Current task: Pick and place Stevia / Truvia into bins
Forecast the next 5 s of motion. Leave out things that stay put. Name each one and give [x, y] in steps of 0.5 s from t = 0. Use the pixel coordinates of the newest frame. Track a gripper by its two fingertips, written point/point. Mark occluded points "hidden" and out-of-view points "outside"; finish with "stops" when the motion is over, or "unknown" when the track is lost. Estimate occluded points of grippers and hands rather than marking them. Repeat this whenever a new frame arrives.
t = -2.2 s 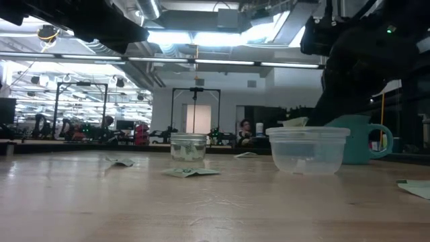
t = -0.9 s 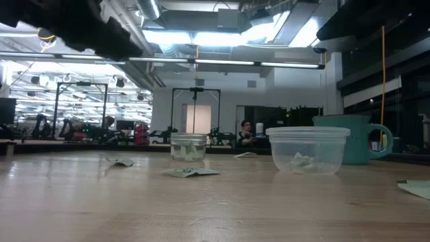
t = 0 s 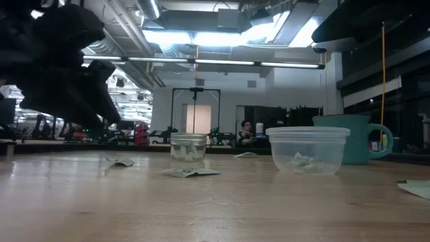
pale green sweetener packet: [120, 162] [120, 162] [120, 162] [120, 162] [120, 162] [119, 162] [118, 161] [133, 122] [148, 82] [171, 63] [189, 76]
robot's left gripper: [119, 121]/[103, 128] [117, 145]/[99, 154] [117, 156]/[99, 164] [119, 160]/[101, 166] [117, 162]/[106, 165] [113, 163]/[106, 165] [105, 165]/[105, 165] [121, 117]/[121, 117] [137, 69]/[137, 69] [166, 58]/[166, 58] [186, 66]/[186, 66]
robot's right gripper: [314, 35]/[313, 36] [315, 44]/[315, 44] [316, 46]/[316, 46] [316, 46]/[316, 46] [316, 46]/[316, 46] [316, 46]/[316, 46] [316, 45]/[316, 46] [316, 46]/[316, 47] [313, 47]/[312, 48] [310, 41]/[309, 42] [310, 41]/[309, 42]

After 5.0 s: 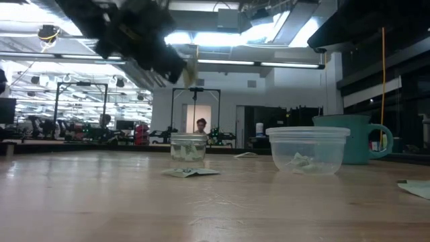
pale green sweetener packet: [189, 76] [195, 112] [193, 131] [191, 143] [187, 147] stops
robot's left gripper: [186, 66]/[186, 66] [190, 108]/[190, 108] [189, 125]/[189, 125] [188, 134]/[188, 134] [197, 127]/[195, 123] [187, 88]/[184, 83] [151, 55]/[149, 53] [125, 61]/[124, 61] [28, 68]/[28, 68] outside outside
robot's right gripper: [310, 41]/[309, 42] [310, 41]/[309, 42] [310, 41]/[309, 42] [310, 41]/[309, 42] [310, 41]/[309, 42] [310, 41]/[309, 42] [310, 41]/[309, 41] [308, 36]/[307, 37] [307, 34]/[306, 35] [292, 15]/[291, 16] [293, 14]/[293, 15]

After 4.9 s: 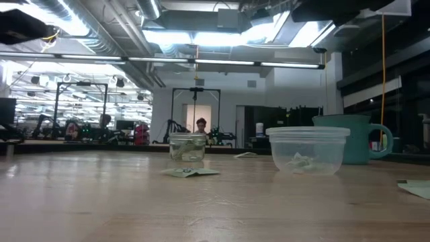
pale green sweetener packet: hidden hidden hidden hidden hidden hidden hidden hidden hidden [57, 86] [128, 84]
robot's left gripper: outside [4, 135]/outside outside [2, 145]/outside outside outside outside outside outside [89, 70]/[89, 70] [138, 81]/[138, 81]

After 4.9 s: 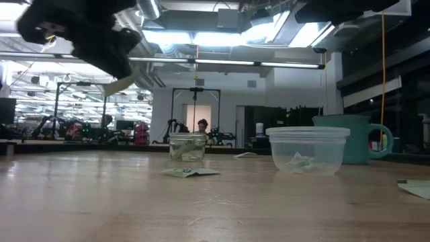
pale green sweetener packet: [120, 85] [162, 84] [187, 87] [195, 120] [191, 125] [189, 132] [187, 146] stops
robot's left gripper: [130, 82]/[130, 82] [172, 79]/[172, 79] [190, 86]/[190, 86] [197, 118]/[197, 118] [192, 124]/[192, 124] [192, 124]/[192, 124] [193, 123]/[192, 125] [184, 64]/[183, 63] [154, 76]/[154, 76] [155, 90]/[155, 90] [158, 86]/[158, 86]
robot's right gripper: [297, 15]/[296, 16] [286, 18]/[286, 18] [297, 35]/[296, 35] [312, 27]/[312, 28] [312, 25]/[312, 25] [312, 25]/[311, 26] [312, 25]/[311, 26] [312, 24]/[311, 25] [311, 26]/[310, 26] [289, 64]/[288, 64] [277, 72]/[277, 72]

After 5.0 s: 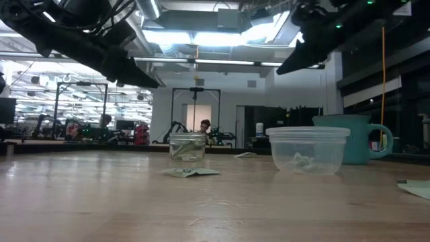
pale green sweetener packet: [246, 155] [246, 155] [246, 155] [246, 155] [246, 155] [247, 155] [249, 154] [250, 153] [263, 130] [279, 101] [295, 72]
robot's right gripper: [277, 72]/[277, 72] [261, 93]/[261, 93] [254, 112]/[256, 109] [252, 140]/[254, 135] [251, 152]/[253, 147] [248, 158]/[251, 153] [249, 157]/[250, 154] [254, 157]/[254, 157] [249, 109]/[249, 109] [272, 79]/[272, 79] [299, 78]/[299, 78]

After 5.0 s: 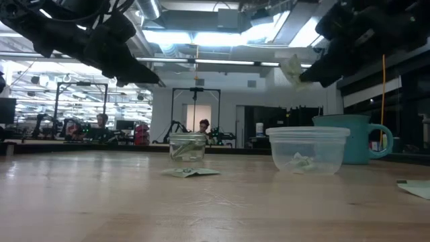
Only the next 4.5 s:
pale green sweetener packet: [295, 72] [307, 81] [310, 96] [310, 118] [311, 140] [311, 162] stops
robot's left gripper: [158, 80]/[157, 78] [160, 68]/[159, 66] [160, 68]/[159, 65] [160, 68]/[159, 65] [160, 68]/[159, 65] [160, 68]/[159, 65] [157, 63]/[155, 60] [137, 37]/[136, 36] [134, 10]/[134, 10] [134, 11]/[134, 11]
robot's right gripper: [299, 78]/[299, 78] [316, 85]/[316, 85] [320, 98]/[320, 98] [321, 113]/[321, 113] [323, 121]/[323, 121] [322, 107]/[319, 109] [357, 59]/[350, 63] outside outside outside

